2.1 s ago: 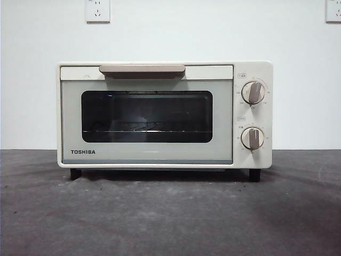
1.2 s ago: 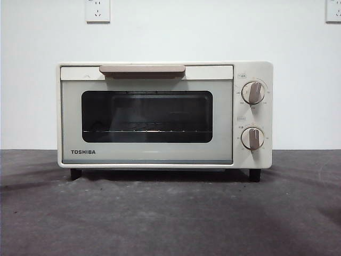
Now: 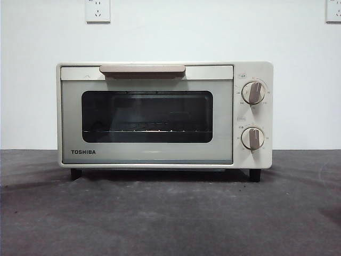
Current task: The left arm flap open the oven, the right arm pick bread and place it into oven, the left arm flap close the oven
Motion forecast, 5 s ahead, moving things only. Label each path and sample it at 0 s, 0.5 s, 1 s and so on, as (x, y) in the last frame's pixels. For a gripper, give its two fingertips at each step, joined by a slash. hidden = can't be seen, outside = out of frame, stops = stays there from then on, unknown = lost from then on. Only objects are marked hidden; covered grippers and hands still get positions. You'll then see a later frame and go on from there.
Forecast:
left gripper: outside outside outside outside outside outside outside (93, 17)/(100, 10) (128, 51)/(133, 47) (137, 67)/(141, 64) (137, 68)/(142, 66)

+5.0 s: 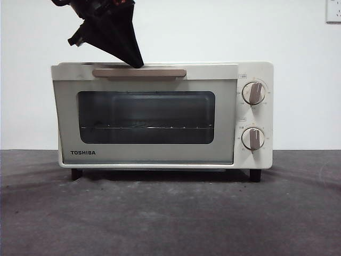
cream oven door with glass window and handle: (145, 114) (142, 116) (138, 125) (135, 139) (134, 161) (134, 180) stops
golden bread roll: hidden hidden hidden hidden hidden (309, 10) (196, 70) (183, 101) (185, 104) (191, 110) (187, 122)
left gripper: (137, 68)/(142, 66) (136, 84)/(140, 80) (114, 106)/(118, 101) (115, 138)/(121, 132) (95, 111)/(101, 105) (72, 46)/(78, 41) outside outside outside outside outside
right gripper: outside outside outside outside outside outside (165, 71)/(190, 80) (171, 94)/(194, 103) (174, 96)/(197, 107) (175, 101)/(202, 112) (172, 89)/(208, 108)

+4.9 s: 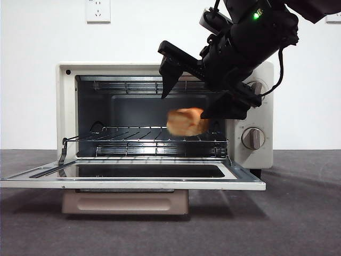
cream oven door with glass window and handle: (134, 182) (134, 182) (134, 182) (135, 182) (136, 174) (141, 135) (148, 114) stops
left gripper: outside (25, 76)/(31, 71) (13, 127)/(18, 123) (1, 187)/(4, 183) (7, 194)/(10, 191) (40, 149)/(44, 144) (75, 73)/(76, 70) outside outside outside outside
right gripper: (163, 98)/(201, 117) (240, 27)/(252, 48) outside outside outside outside outside outside outside outside outside

